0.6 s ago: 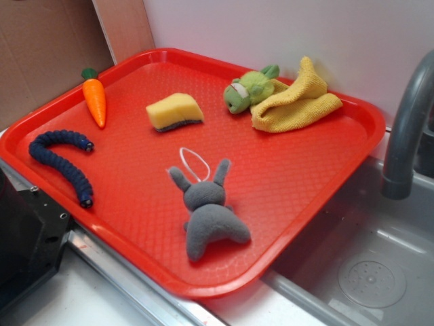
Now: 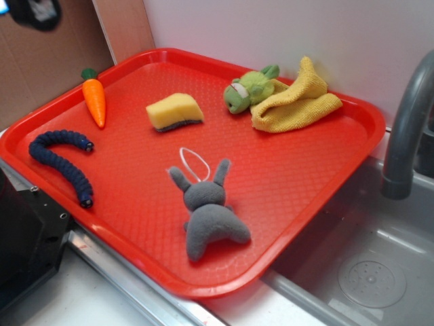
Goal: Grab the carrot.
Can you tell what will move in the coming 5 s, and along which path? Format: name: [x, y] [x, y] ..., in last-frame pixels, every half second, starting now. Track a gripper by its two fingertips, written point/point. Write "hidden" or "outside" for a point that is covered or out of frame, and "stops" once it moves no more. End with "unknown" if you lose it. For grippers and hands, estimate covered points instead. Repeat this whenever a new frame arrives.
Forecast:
orange toy carrot: [94, 96] [94, 96] [94, 96] [94, 96] [97, 93] [102, 86] [102, 86] [102, 86] [102, 86] [103, 85] [108, 81]
robot's right gripper: [4, 12]/[44, 22] [62, 50]/[114, 47] [51, 65]/[103, 53] [69, 71]/[117, 60] [88, 103]/[131, 98] [96, 106]/[119, 104] [124, 25]/[137, 26] [106, 9]/[127, 8] [80, 51]/[123, 41] [84, 88]/[126, 77] [99, 94]/[129, 87]

